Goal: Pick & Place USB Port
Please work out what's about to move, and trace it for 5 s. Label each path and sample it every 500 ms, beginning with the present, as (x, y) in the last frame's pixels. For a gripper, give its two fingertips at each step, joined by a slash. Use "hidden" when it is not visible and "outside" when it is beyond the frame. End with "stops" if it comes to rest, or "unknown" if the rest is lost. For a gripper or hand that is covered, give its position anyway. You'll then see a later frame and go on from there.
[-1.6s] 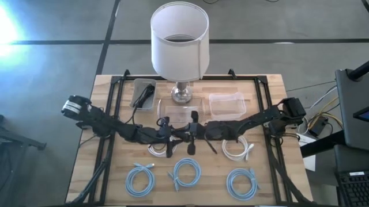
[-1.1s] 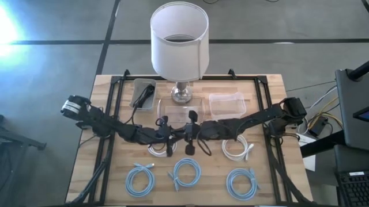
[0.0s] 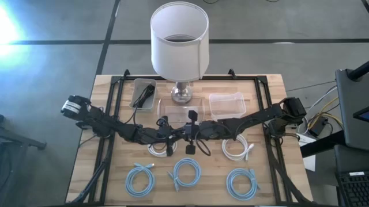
black USB hub: (176, 133) (172, 127) (169, 120) (161, 112) hidden hidden hidden hidden hidden (146, 99) (146, 99)
robot's left gripper: (183, 133)/(184, 136) (183, 133)/(184, 136) (175, 120)/(176, 123) (148, 99)/(151, 100) (142, 93)/(144, 94) (144, 98)/(147, 100) (143, 95)/(148, 99) (148, 92)/(153, 96) (158, 118)/(161, 123) (162, 139)/(163, 145) (165, 146)/(166, 152)
robot's right gripper: (174, 132)/(174, 130) (175, 136)/(176, 129) (190, 138)/(190, 131) (196, 136)/(197, 131) (196, 137)/(196, 132) (196, 137)/(196, 132) (197, 137)/(197, 132) stops

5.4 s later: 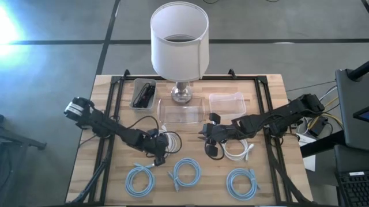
clear plastic tray: (182, 110) (182, 110) (182, 110) (191, 110) (193, 110) (193, 110) (193, 110) (193, 110) (193, 110) (192, 114) (192, 119)
translucent white container: (228, 106) (228, 106) (228, 106) (234, 105) stops
coiled white cable: (162, 143) (162, 143) (163, 141) (167, 141) (179, 143) (189, 128) (190, 118) (189, 116) (187, 115) (188, 120) (189, 127)
robot's left gripper: (165, 147)/(166, 152) (166, 146)/(168, 152) (167, 148)/(168, 150) (169, 151)/(169, 152) (175, 158)/(175, 159) (185, 134)/(185, 135) (187, 120)/(187, 121) (185, 116)/(185, 117) (186, 114)/(186, 116) (188, 112)/(188, 115) (191, 124)/(190, 127)
robot's right gripper: (199, 137)/(199, 134) (199, 137)/(199, 134) (199, 137)/(199, 134) (199, 137)/(199, 134) (200, 137)/(200, 134) (202, 144)/(203, 141) (211, 145)/(212, 143) (212, 146)/(212, 144) (212, 146)/(213, 143) (213, 146)/(213, 143) (219, 145)/(221, 142)

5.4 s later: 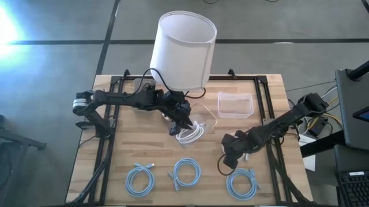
table lamp with white shade: (182, 59) (183, 63) (184, 66) (185, 67) (184, 67) (184, 68) (183, 68) (181, 68) (180, 68) (178, 72) (174, 75)
clear plastic tray: (192, 124) (192, 124) (192, 124) (192, 124) (191, 126) (190, 127) (190, 128) (190, 128) (190, 128) (187, 132) (185, 134)
coiled white cable: (190, 132) (190, 132) (190, 132) (190, 132) (189, 133) (188, 134) (187, 135) (187, 135) (187, 135) (184, 139) (183, 141)
robot's left gripper: (192, 125)/(191, 128) (189, 126)/(188, 129) (184, 131)/(184, 135) (180, 134)/(180, 138) (180, 136)/(180, 139) (179, 137)/(179, 141) (179, 137)/(179, 141) (179, 137)/(179, 141) (179, 138)/(179, 141) (179, 143)/(178, 146) (178, 145)/(178, 149)
robot's right gripper: (227, 155)/(229, 151) (225, 154)/(226, 149) (222, 155)/(222, 150) (210, 143)/(211, 139) (208, 124)/(210, 120) (227, 92)/(229, 91) (226, 71)/(227, 69) (214, 70)/(215, 69) (209, 70)/(210, 69) (208, 73)/(209, 72) (208, 75)/(208, 74)

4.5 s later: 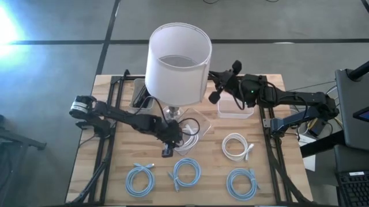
table lamp with white shade: (178, 72) (174, 75) (169, 76) (166, 77) (165, 77) (165, 77) (165, 77) (165, 77) (166, 75) (167, 69) (168, 65)
robot's left gripper: (179, 143)/(178, 146) (178, 145)/(178, 149) (177, 149)/(177, 153) (175, 152)/(175, 157) (165, 141)/(167, 145) (152, 130)/(155, 133) (157, 132)/(159, 134) (166, 130)/(167, 130) (171, 127)/(171, 127) (169, 120)/(170, 120) (168, 115)/(169, 115)
robot's right gripper: (208, 73)/(209, 72) (208, 75)/(208, 74) (206, 83)/(207, 82) (207, 90)/(207, 89) (203, 118)/(203, 117) (203, 123)/(203, 122) stops

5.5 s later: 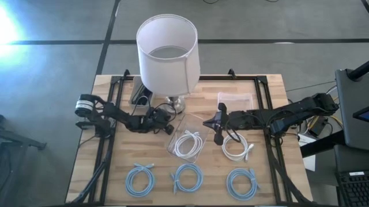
coiled white cable: (236, 147) (236, 147) (236, 147) (236, 147) (236, 147) (236, 146) (231, 147) (222, 146) (206, 147) (193, 146) (187, 144)
robot's left gripper: (170, 116)/(170, 116) (174, 123)/(174, 123) (173, 127)/(174, 127) stops
robot's right gripper: (203, 124)/(203, 123) (205, 131)/(205, 130) (204, 133)/(204, 130) (211, 146)/(210, 140) (227, 157)/(228, 152) (227, 157)/(229, 152) (227, 154)/(227, 153) (222, 164)/(222, 163) (210, 166)/(209, 164) (197, 161)/(196, 160) (195, 160)/(194, 157)

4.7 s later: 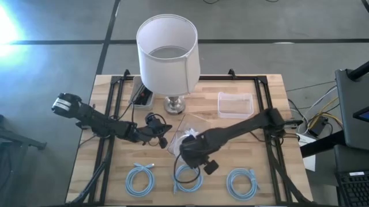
coiled blue cable: (242, 184) (242, 184) (242, 184) (242, 184) (242, 184) (242, 184) (242, 184) (240, 178) (234, 171) (233, 168) (233, 165)
robot's right gripper: (196, 160)/(195, 159) (191, 157)/(189, 154) (195, 154)/(193, 150) (209, 156)/(208, 152) (223, 157)/(223, 153) (236, 167)/(237, 164) (241, 175)/(241, 171) (237, 170)/(237, 166) (232, 162)/(232, 159) (234, 166)/(234, 165) (233, 155)/(233, 155)

